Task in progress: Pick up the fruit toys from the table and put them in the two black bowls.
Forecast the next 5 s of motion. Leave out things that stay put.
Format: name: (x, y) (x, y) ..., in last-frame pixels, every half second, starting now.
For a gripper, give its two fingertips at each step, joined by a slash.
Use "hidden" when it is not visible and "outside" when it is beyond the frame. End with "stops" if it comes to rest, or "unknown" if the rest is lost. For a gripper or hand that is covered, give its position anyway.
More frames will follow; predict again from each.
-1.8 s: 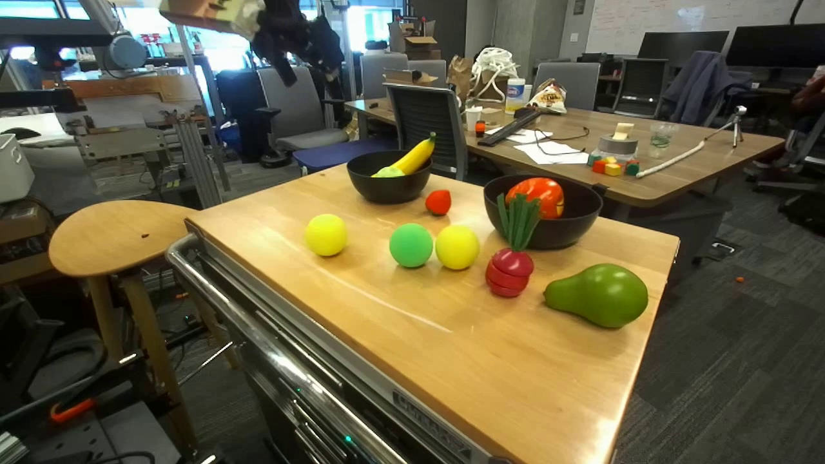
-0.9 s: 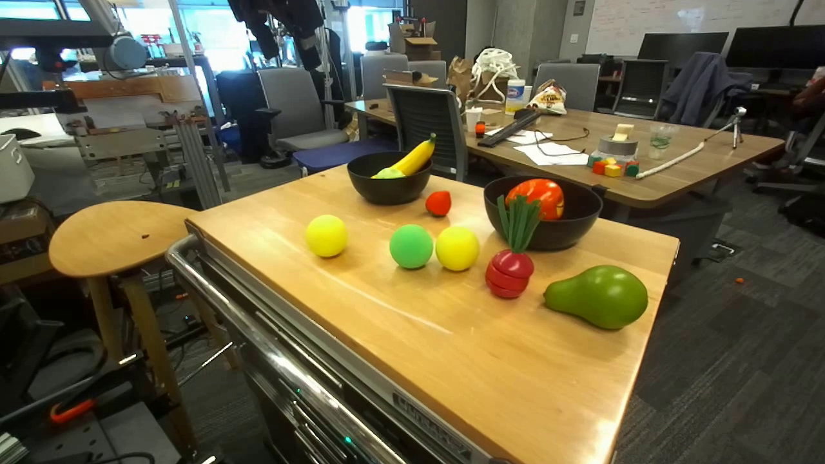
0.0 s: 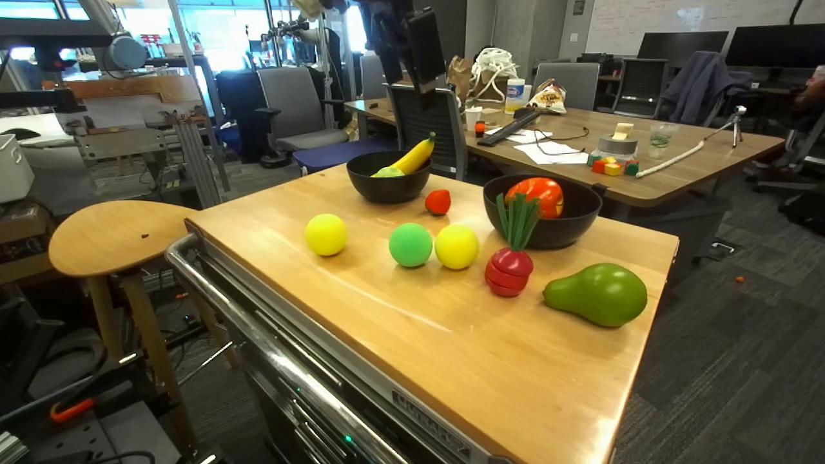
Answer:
small red toy strawberry: (438, 202) (438, 202) (438, 202) (438, 202) (438, 202) (436, 204) (483, 167) (527, 166) (537, 183) hidden hidden
gripper: (429, 108)/(397, 84) (429, 129)/(402, 104) (446, 179)/(427, 159) (450, 195)/(434, 175) (454, 209)/(440, 189) (446, 219)/(441, 206) (486, 182)/(481, 171) (551, 173)/(546, 162) (553, 195)/(549, 178) (562, 162)/(558, 140) (570, 161)/(566, 135)

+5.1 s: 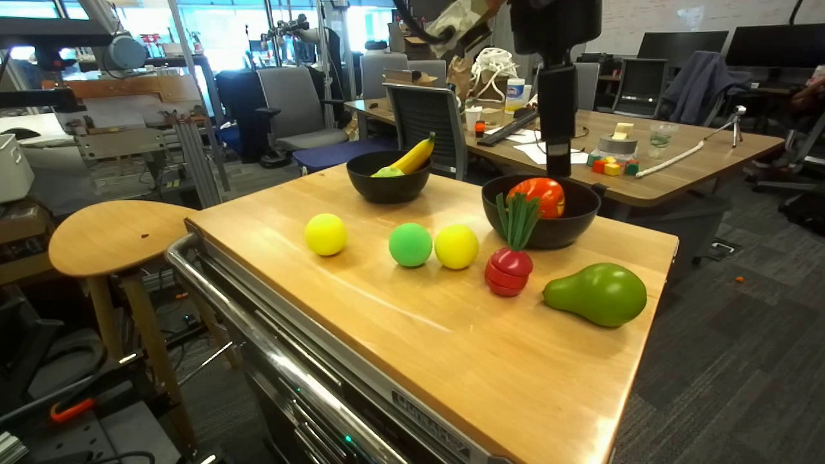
red toy radish with green leaves: (512, 255) (512, 255) (512, 235) (513, 205) (514, 175) (519, 170) (523, 169) (544, 191) (565, 213) stops
gripper: (561, 178)/(559, 151) (521, 236)/(526, 205) (516, 234)/(518, 221) (517, 219)/(517, 218) (516, 152)/(516, 151) (518, 109)/(518, 108) (527, 142)/(527, 142) (524, 140)/(528, 132) (505, 132)/(502, 122) (466, 213)/(460, 191) (467, 244)/(459, 216)

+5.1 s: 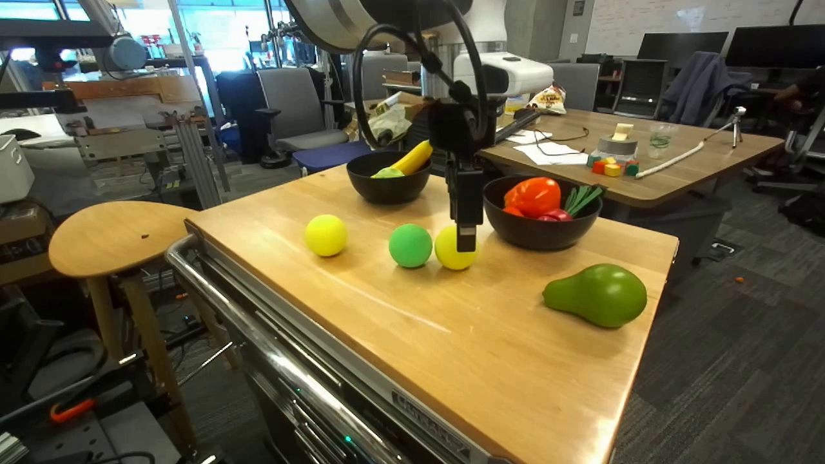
yellow ball: (456, 247) (457, 243) (482, 170) (520, 157) (516, 193) stops
green ball: (411, 245) (411, 245) (411, 245) (411, 245) (411, 245) (411, 245) (411, 245) (411, 245) (409, 238) (408, 186) (388, 97)
gripper: (467, 250)/(458, 221) (460, 272)/(455, 251) (487, 200)/(483, 183) (527, 179)/(524, 161) (540, 214)/(536, 185) (514, 199)/(505, 167) (453, 220)/(442, 188) (416, 253)/(405, 217) (397, 260)/(391, 240) (400, 205)/(393, 190) (376, 99)/(367, 86)

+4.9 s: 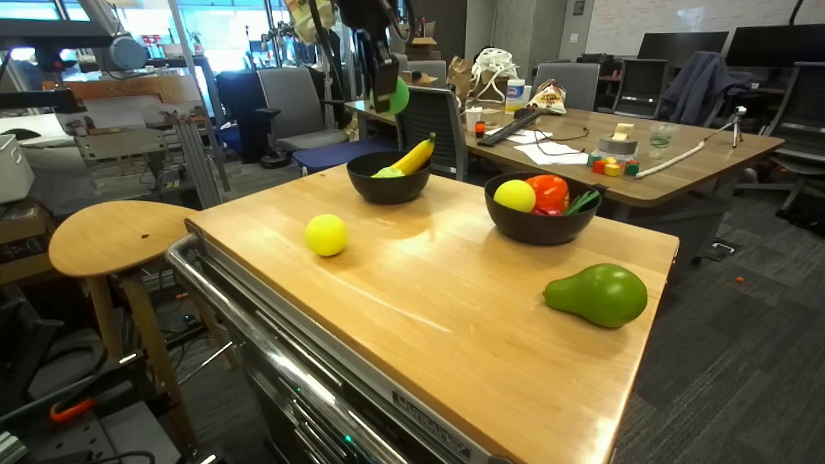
green ball: (389, 95) (384, 104) (387, 144) (373, 156) (361, 166) (365, 164) stops
gripper: (382, 111)/(374, 98) (381, 117)/(373, 106) (380, 156)/(373, 145) (376, 178)/(365, 158) (355, 174)/(336, 152) (337, 184)/(315, 163) (346, 228)/(327, 206) (351, 252)/(340, 237) (365, 213)/(363, 211) (383, 175)/(376, 167) (376, 199)/(363, 182)

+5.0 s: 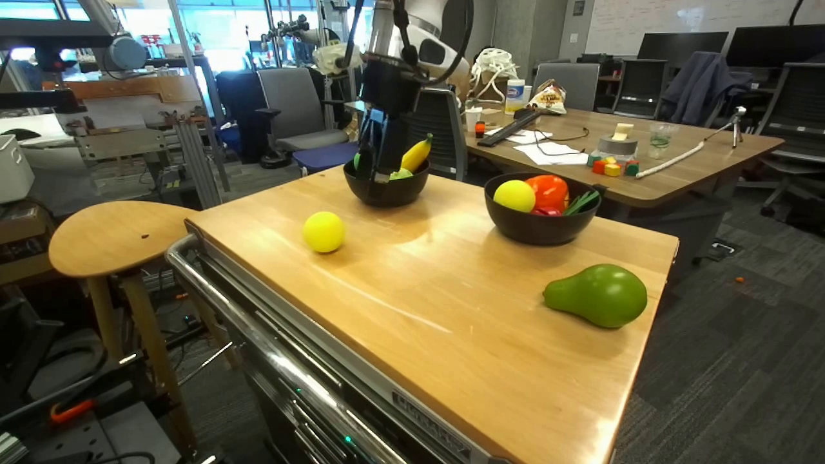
yellow ball: (325, 232) (325, 232) (325, 232) (324, 225) (374, 143) (458, 149) (543, 155) (550, 166) (557, 178) (566, 188) (574, 191)
large red toy tomato: (541, 196) (541, 196) (541, 196) (541, 196) (541, 196) (541, 196) (541, 196) (534, 194) (527, 191) stops
gripper: (376, 199)/(363, 182) (357, 232)/(346, 213) (336, 255)/(326, 234) (329, 256)/(324, 243) (384, 178)/(380, 170) (504, 132)/(498, 124) (555, 181)/(548, 172) (581, 187)/(573, 178) (578, 200)/(569, 191) (578, 202)/(554, 178) (590, 146)/(562, 118)

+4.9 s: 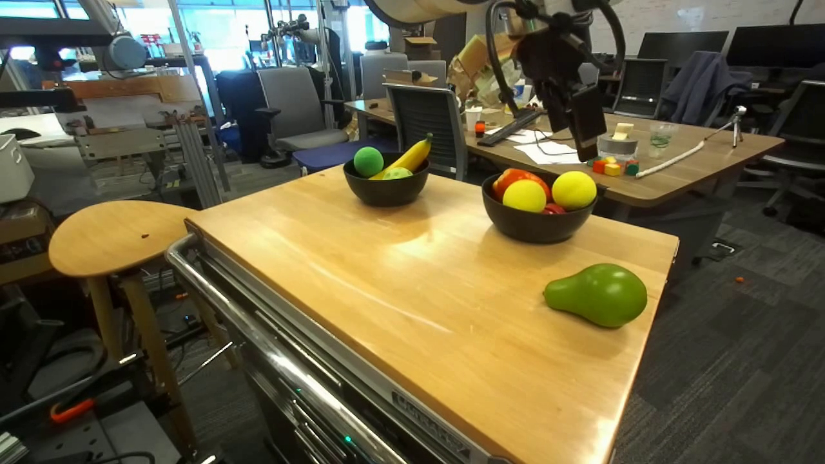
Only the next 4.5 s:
green toy avocado: (599, 295) (599, 295) (599, 295) (599, 295) (599, 295) (601, 297) (570, 234) (462, 117) (353, 71) (352, 104)
gripper: (588, 160)/(560, 133) (583, 151)/(560, 113) (597, 160)/(579, 117) (609, 274)/(600, 220) (632, 309)/(620, 253) (631, 324)/(620, 283) (609, 279)/(589, 242) (501, 114)/(484, 88) (358, 69)/(348, 43) (372, 116)/(361, 93)

